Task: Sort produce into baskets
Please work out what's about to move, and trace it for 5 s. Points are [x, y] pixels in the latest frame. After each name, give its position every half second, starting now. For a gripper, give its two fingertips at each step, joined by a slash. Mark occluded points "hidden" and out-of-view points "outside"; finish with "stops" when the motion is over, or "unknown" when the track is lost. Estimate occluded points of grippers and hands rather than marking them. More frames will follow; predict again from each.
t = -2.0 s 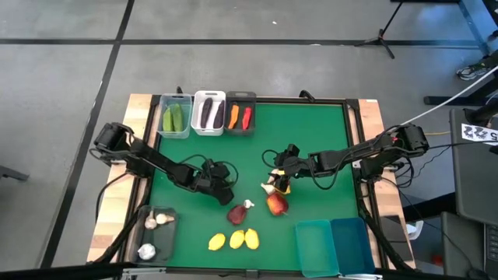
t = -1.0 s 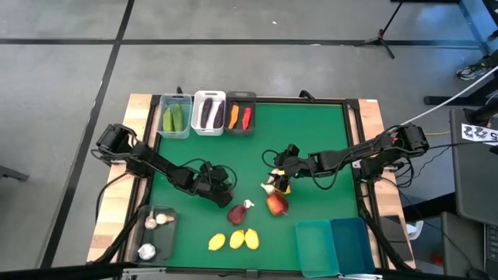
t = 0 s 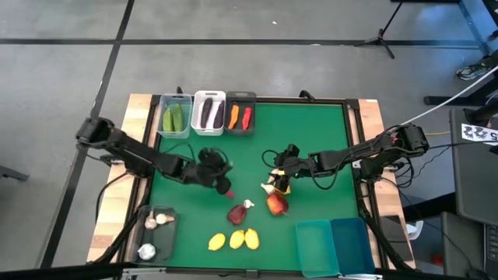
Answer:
small green pepper: hidden hidden [235, 110] [237, 115] [238, 120] stops
small red pepper: [230, 194] [230, 194] [230, 194] [230, 194] [230, 194] [230, 194] [230, 194] [230, 194] [230, 194] [231, 189] [232, 184]
robot's left gripper: [231, 165]/[233, 167] [235, 124]/[237, 126] [235, 112]/[238, 114] [237, 112]/[243, 117] [247, 156]/[247, 164] [234, 192]/[232, 202] [232, 188]/[231, 198] [233, 190]/[232, 199] [232, 191]/[231, 199] [233, 188]/[233, 193] [235, 184]/[235, 187]

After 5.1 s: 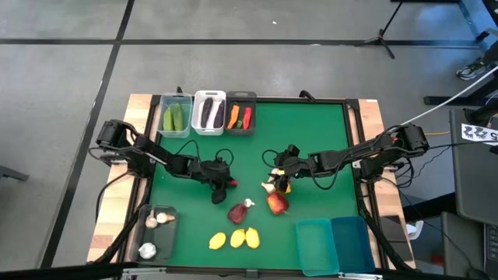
small red pepper: [233, 183] [238, 143] [237, 116] hidden hidden hidden hidden hidden hidden hidden hidden
robot's left gripper: [236, 183]/[236, 186] [241, 143]/[242, 146] [240, 109]/[244, 112] [236, 104]/[242, 110] [248, 169]/[247, 178] [247, 187]/[245, 196] [244, 197]/[241, 206] [245, 194]/[242, 202] [249, 197]/[244, 205] [249, 199]/[244, 207] [252, 201]/[247, 209]

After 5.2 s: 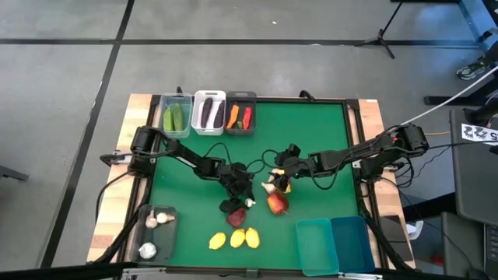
small white garlic bulb: [249, 203] [250, 201] [241, 199] [223, 206] [204, 218] hidden hidden hidden hidden hidden hidden
robot's left gripper: [254, 201]/[249, 209] [253, 201]/[250, 206] [253, 195]/[249, 200] [228, 206]/[225, 212] [192, 226]/[190, 233] [160, 240]/[159, 247] [147, 230]/[148, 237] [146, 232]/[146, 240] [149, 236]/[150, 243] [166, 228]/[166, 235] [164, 222]/[166, 235]

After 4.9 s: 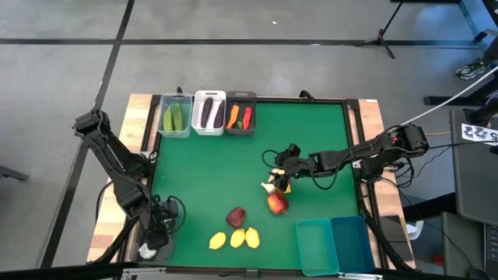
dark red apple: [236, 217] [236, 217] [236, 217] [236, 217] [236, 217] [236, 217] [236, 217] [236, 217] [237, 214] [237, 198] [237, 188]
robot's left gripper: [161, 225]/[163, 236] [204, 200]/[207, 213] [236, 191]/[240, 204] [242, 188]/[246, 200] [240, 191]/[246, 201] [241, 190]/[246, 202] [236, 202]/[241, 213] [231, 221]/[233, 232] [235, 226]/[234, 238] [231, 200]/[233, 212] [236, 187]/[234, 199]
robot's right gripper: [269, 172]/[276, 159] [269, 172]/[275, 159] [269, 172]/[275, 159] [269, 172]/[276, 159] [269, 180]/[274, 165] [274, 201]/[275, 183] [281, 201]/[284, 184] stops

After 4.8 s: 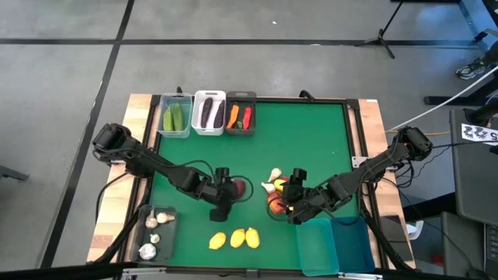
dark red apple: [237, 187] [237, 188] [237, 188] [242, 189] [249, 189] [255, 190] [282, 203] [307, 220] [314, 233] [314, 230] [307, 232]
robot's left gripper: [235, 190]/[234, 203] [233, 185]/[232, 202] [234, 176]/[237, 193] [235, 177]/[239, 193] [234, 178]/[238, 192] [251, 182]/[253, 196] [281, 189]/[282, 205] [312, 212]/[310, 228] [317, 225]/[313, 240] [319, 220]/[314, 240] [295, 209]/[287, 227]
robot's right gripper: [278, 203]/[281, 185] [278, 203]/[281, 185] [278, 202]/[281, 184] [279, 201]/[282, 184] [279, 201]/[282, 184] [294, 182]/[298, 164] [321, 144]/[330, 128] [322, 146]/[330, 129] [322, 147]/[330, 130] [322, 149]/[330, 132] [320, 154]/[327, 136]

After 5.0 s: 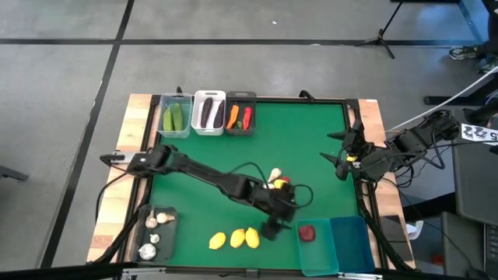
robot's left gripper: [300, 211]/[292, 229] [277, 194]/[266, 209] [282, 199]/[270, 212] [285, 199]/[274, 211] [283, 199]/[274, 211] [283, 197]/[275, 208] [284, 196]/[278, 206] [278, 192]/[269, 207] [280, 194]/[270, 209] [282, 196]/[272, 211] [282, 197]/[274, 211]

